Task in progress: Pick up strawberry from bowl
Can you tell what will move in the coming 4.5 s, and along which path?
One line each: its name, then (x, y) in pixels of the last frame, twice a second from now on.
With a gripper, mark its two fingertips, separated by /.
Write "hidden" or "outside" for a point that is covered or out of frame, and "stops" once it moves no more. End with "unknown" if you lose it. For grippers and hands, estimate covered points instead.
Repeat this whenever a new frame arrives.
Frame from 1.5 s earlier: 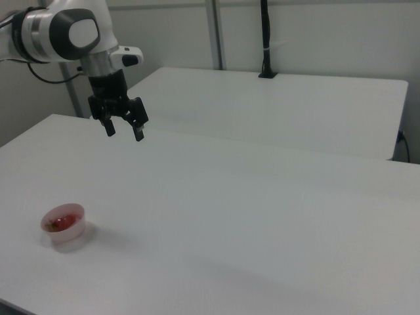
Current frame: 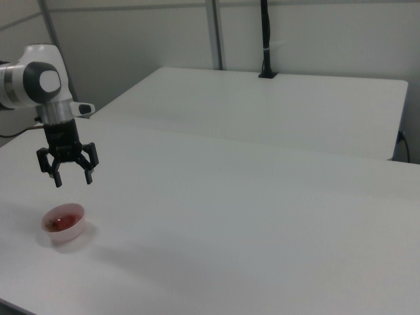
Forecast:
red strawberry: (62, 223) (61, 222) (61, 222) (62, 220) (62, 218) (63, 216) (71, 197) (116, 180) (170, 184) (191, 201)
pink bowl: (64, 222) (64, 221) (64, 220) (65, 218) (69, 218) (73, 223) stops
gripper: (90, 183)/(62, 186) (83, 202)/(58, 205) (69, 214)/(44, 218) (71, 220)/(49, 222) (74, 220)/(53, 223) (74, 218)/(62, 219) (79, 199)/(67, 199) (120, 167)/(109, 167) (194, 194)/(183, 194) (208, 185)/(185, 186)

